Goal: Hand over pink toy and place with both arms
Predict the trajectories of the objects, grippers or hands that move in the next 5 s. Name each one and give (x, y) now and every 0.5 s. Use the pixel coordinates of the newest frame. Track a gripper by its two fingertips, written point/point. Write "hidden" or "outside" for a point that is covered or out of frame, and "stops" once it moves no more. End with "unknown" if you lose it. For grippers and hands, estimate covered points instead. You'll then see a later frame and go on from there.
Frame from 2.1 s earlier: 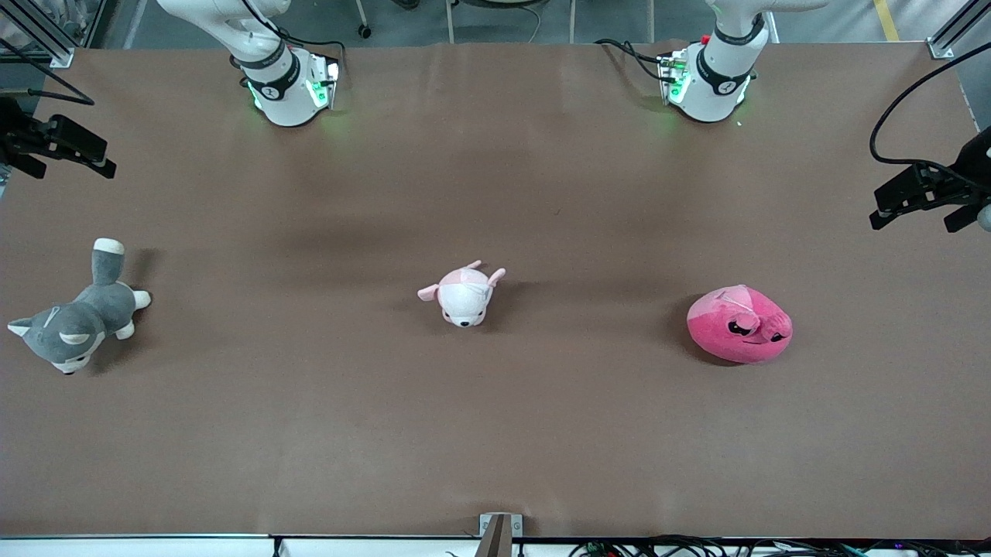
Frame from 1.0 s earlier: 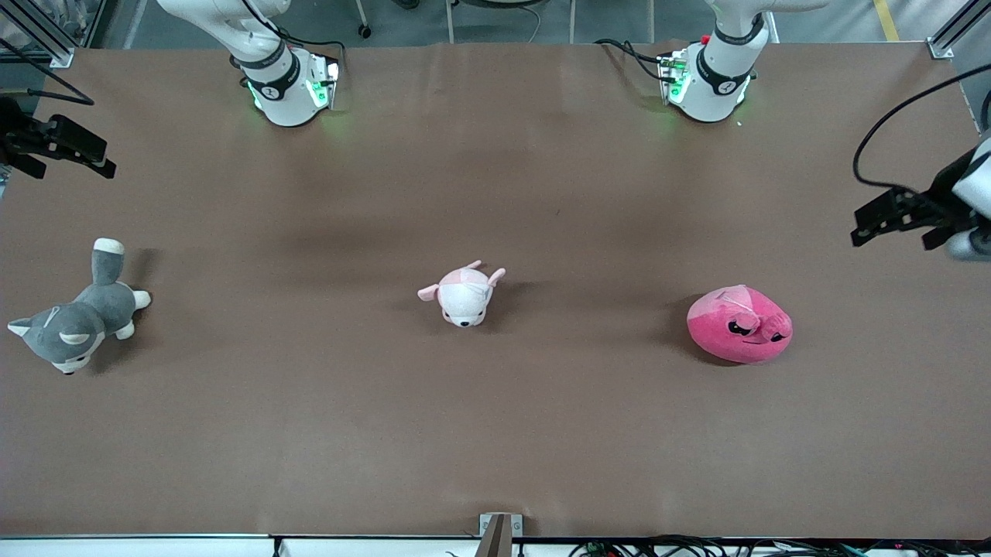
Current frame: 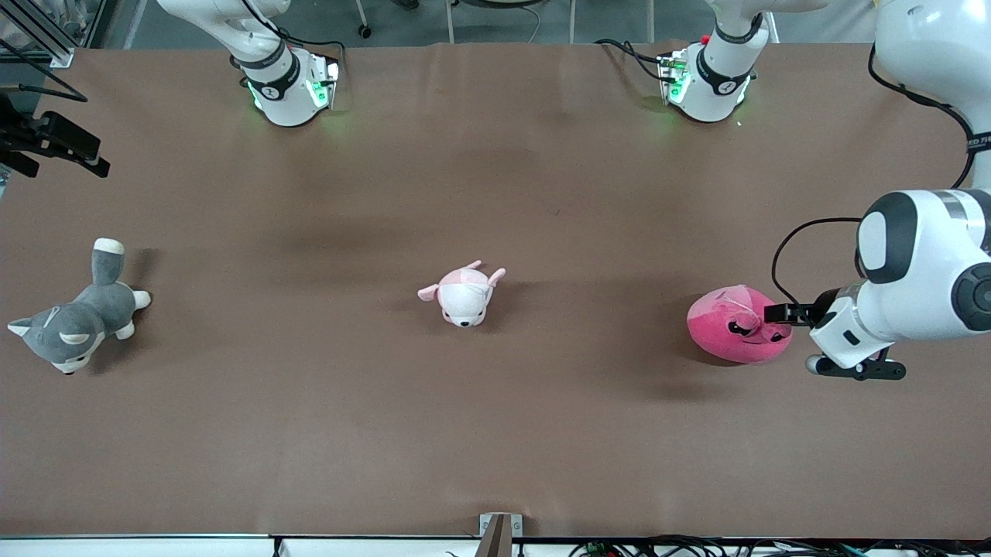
bright pink round plush toy: (739, 323) (739, 324) (743, 327) (730, 323) (659, 270) (569, 212) (480, 175) (438, 171) stops
robot's left gripper: (769, 319)/(818, 321) (764, 325)/(803, 326) (776, 328)/(787, 328) (776, 327)/(783, 327) (720, 256)/(727, 255) (570, 169)/(577, 167) (475, 133)/(482, 131) (431, 133)/(439, 131) stops
robot's right gripper: (39, 171)/(105, 171) (39, 171)/(105, 171) (31, 176)/(96, 178) (51, 244)/(108, 251) (118, 239)/(165, 267) (259, 216)/(288, 258) (332, 183)/(352, 232) (368, 150)/(390, 198) (378, 122)/(402, 167) (391, 128)/(413, 167) (401, 145)/(406, 155)

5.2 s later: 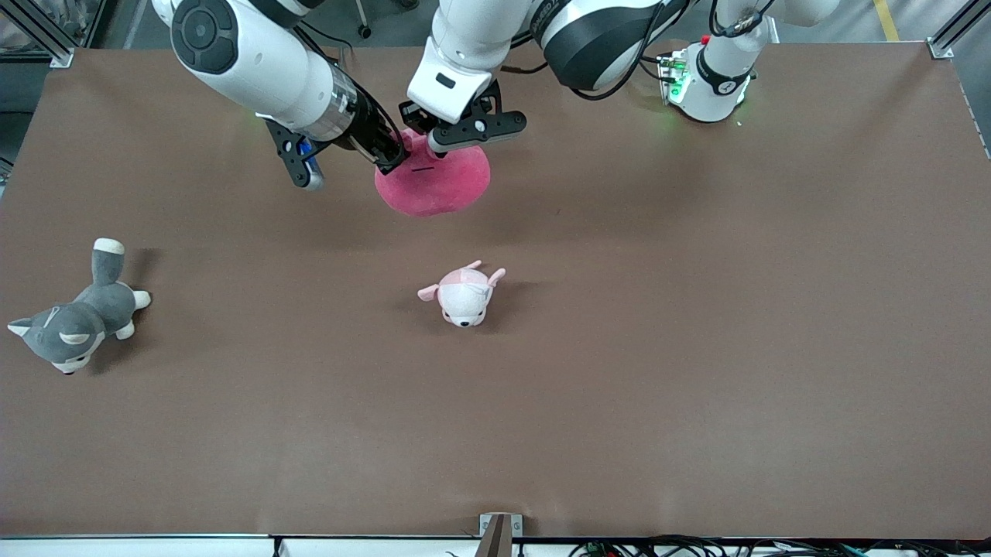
bright pink round plush toy: (432, 173) (393, 202) (336, 245) (298, 279) (270, 306) (263, 313) stops
robot's left gripper: (430, 138)/(438, 136) (420, 135)/(444, 131) (451, 94)/(509, 86) (582, 69)/(649, 71) (721, 98)/(792, 105) (805, 167)/(876, 173) (820, 204)/(886, 211) (814, 209)/(879, 217) (813, 210)/(878, 217) (831, 212)/(896, 218) (836, 211)/(902, 217)
robot's right gripper: (401, 146)/(406, 155) (395, 152)/(400, 160) (306, 220)/(310, 228) (247, 281)/(250, 289) (237, 286)/(246, 301) (169, 300)/(197, 326) (91, 316)/(142, 323) (82, 284)/(139, 286) (87, 283)/(149, 283) (69, 275)/(130, 277) (60, 255)/(121, 258)

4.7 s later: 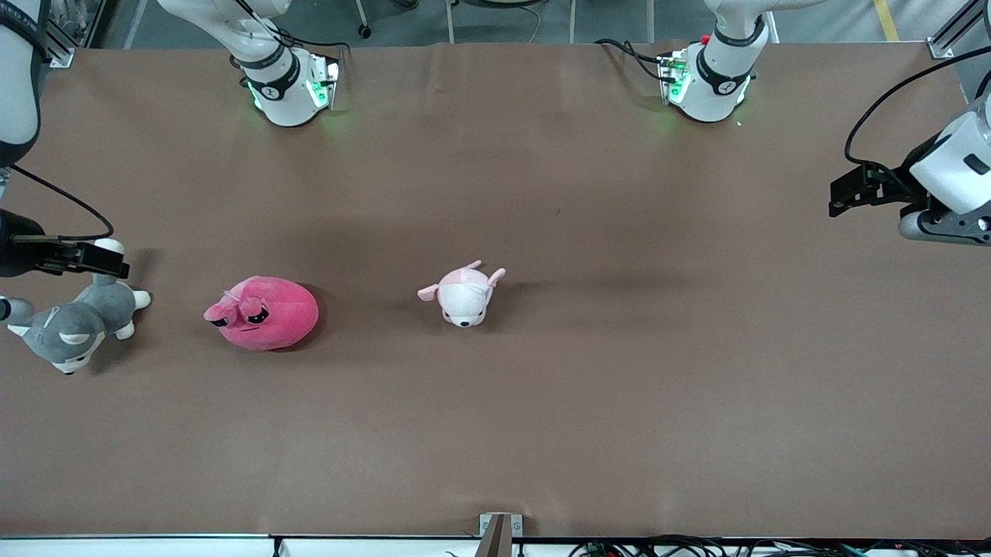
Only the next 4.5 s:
robot's left gripper: (834, 211)/(900, 217) (837, 211)/(903, 217) (838, 211)/(904, 217) (841, 212)/(907, 217) (843, 212)/(910, 216) (877, 204)/(948, 206) stops
robot's right gripper: (63, 268)/(123, 271) (61, 239)/(122, 241) (53, 205)/(115, 207) (41, 185)/(106, 186) stops

